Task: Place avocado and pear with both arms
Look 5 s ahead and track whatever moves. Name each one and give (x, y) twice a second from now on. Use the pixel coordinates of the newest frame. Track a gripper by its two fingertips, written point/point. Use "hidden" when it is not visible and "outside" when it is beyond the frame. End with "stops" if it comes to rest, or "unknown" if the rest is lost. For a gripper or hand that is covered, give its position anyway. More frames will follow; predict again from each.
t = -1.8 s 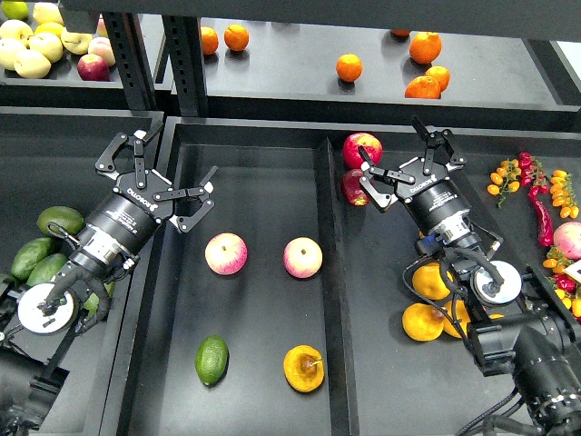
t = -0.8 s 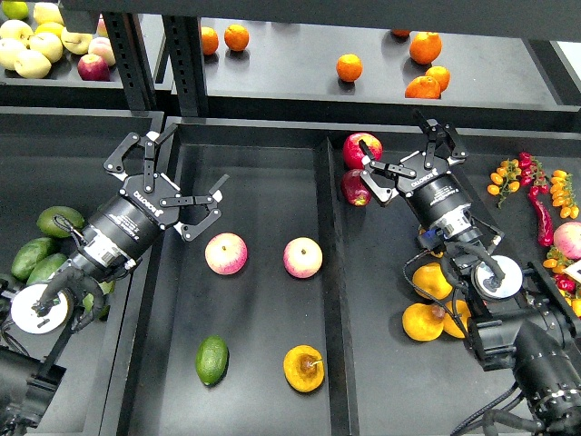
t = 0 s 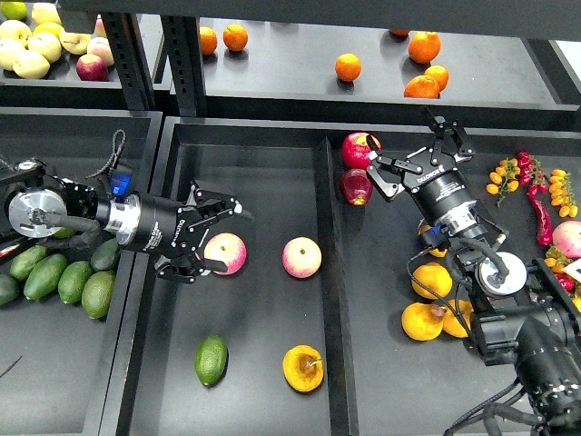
green avocado: (212, 360) (212, 360) (212, 360) (212, 360) (212, 360) (212, 360) (214, 364) (218, 362) (218, 357) (218, 347) (218, 327)
robot's left gripper: (248, 238)/(219, 280) (251, 274)/(213, 305) (238, 288)/(196, 313) (237, 326)/(194, 345) (235, 357)/(193, 370) (226, 358)/(185, 367) (232, 374)/(194, 383) (238, 375)/(209, 383) (232, 368)/(209, 374) (229, 361)/(209, 366) (231, 339)/(212, 344)
robot's right gripper: (423, 120)/(374, 144) (427, 119)/(378, 141) (431, 112)/(381, 134) (431, 109)/(381, 131) (431, 115)/(381, 137) (431, 117)/(381, 138) (431, 117)/(382, 139) (431, 116)/(382, 138) (432, 120)/(383, 141) (431, 124)/(382, 145) (431, 130)/(382, 151)

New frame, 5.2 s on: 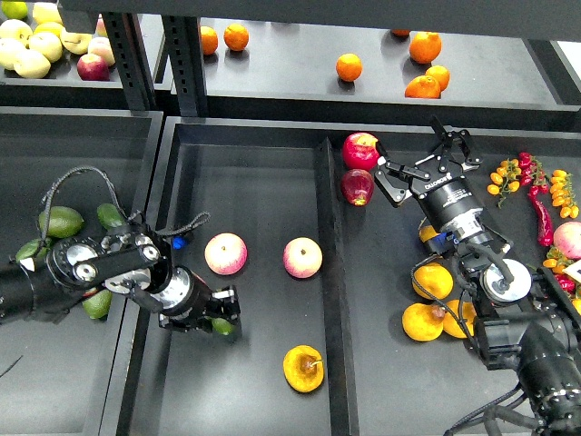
green avocado: (218, 321) (183, 290) (107, 290) (71, 312) (72, 351) (74, 374) stops
robot's left gripper: (224, 321)/(205, 327) (155, 269)/(135, 280) (96, 298)/(66, 317) (95, 294)/(52, 324) (136, 185)/(117, 230) (198, 93)/(223, 150) (142, 83)/(191, 129) (102, 88)/(159, 125) (110, 95)/(166, 133) (117, 101)/(171, 140) (121, 103)/(174, 141)
robot's right gripper: (431, 130)/(382, 151) (430, 130)/(382, 150) (430, 128)/(382, 149) (430, 129)/(382, 150) (431, 129)/(382, 150) (431, 127)/(382, 148) (429, 131)/(381, 152) (401, 147)/(366, 186) (375, 214)/(376, 264) (322, 294)/(342, 338) (309, 331)/(332, 374)

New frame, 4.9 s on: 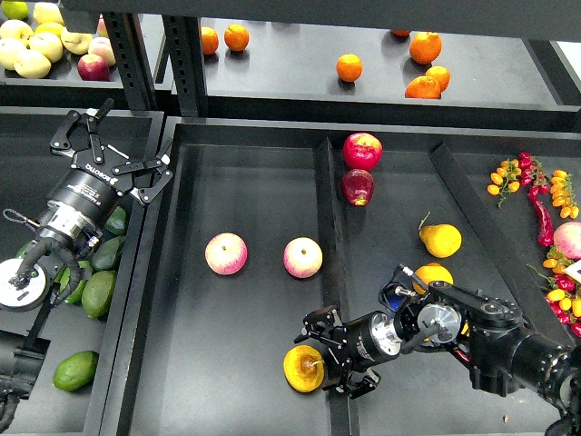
yellow pear: (303, 368) (303, 368) (315, 366) (312, 319) (345, 278) (379, 299) (389, 321) (394, 333) (382, 343) (379, 336) (381, 334)
robot's left gripper: (121, 103)/(174, 141) (126, 104)/(178, 143) (129, 106)/(181, 145) (132, 107)/(183, 147) (134, 108)/(185, 148) stops
robot's right gripper: (312, 325)/(335, 368) (305, 350)/(324, 383) (325, 360)/(330, 369) (319, 319)/(320, 325) (354, 261)/(355, 264) (388, 307)/(389, 311) (402, 331)/(403, 342) (399, 322)/(404, 355) (403, 313)/(409, 356) (413, 243)/(413, 289) (396, 178)/(375, 221)

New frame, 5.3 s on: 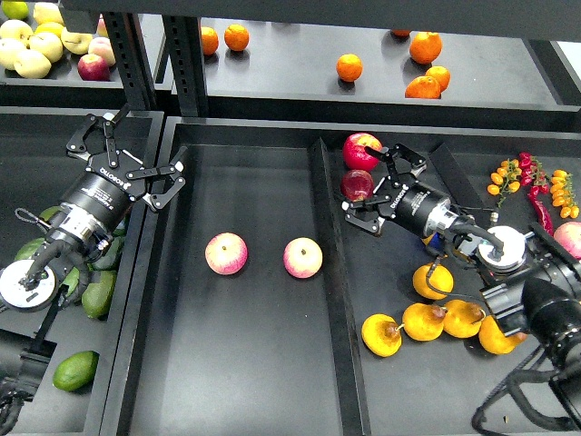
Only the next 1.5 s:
robot's left gripper: (138, 108)/(188, 149) (142, 108)/(192, 149) (144, 106)/(194, 146) (145, 142)/(194, 181)
robot's right gripper: (370, 151)/(337, 187) (440, 98)/(391, 115) (444, 107)/(394, 122) (432, 164)/(385, 182)

